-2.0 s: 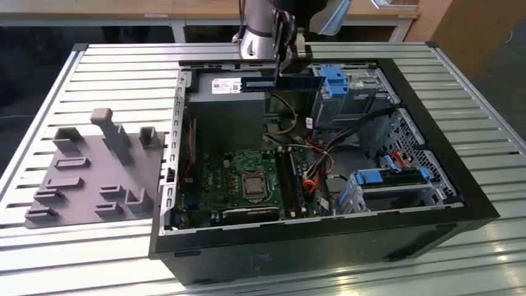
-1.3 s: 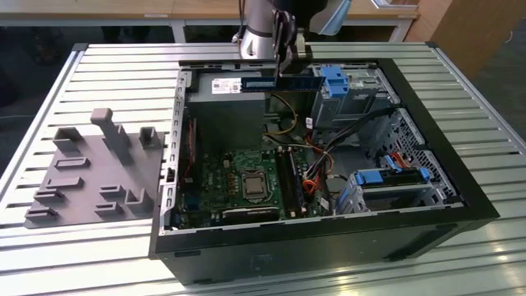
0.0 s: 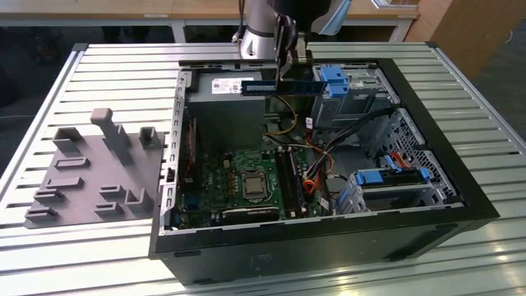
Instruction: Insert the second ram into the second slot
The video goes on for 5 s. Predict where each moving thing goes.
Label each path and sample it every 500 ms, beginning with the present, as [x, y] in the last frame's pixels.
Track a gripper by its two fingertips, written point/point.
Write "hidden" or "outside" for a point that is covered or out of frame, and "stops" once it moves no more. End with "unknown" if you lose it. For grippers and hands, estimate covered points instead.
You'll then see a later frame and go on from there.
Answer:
blue RAM stick: [284, 88] [284, 91] [284, 93] [285, 94] [285, 96] [285, 97] [286, 98] [286, 98] [286, 99] stops
gripper: [283, 87]/[283, 89] [283, 90]/[284, 92] [284, 93]/[284, 94] [285, 95]/[285, 96] [285, 96]/[285, 98] [285, 97]/[286, 99] [285, 97]/[286, 99] [285, 98]/[286, 100] stops

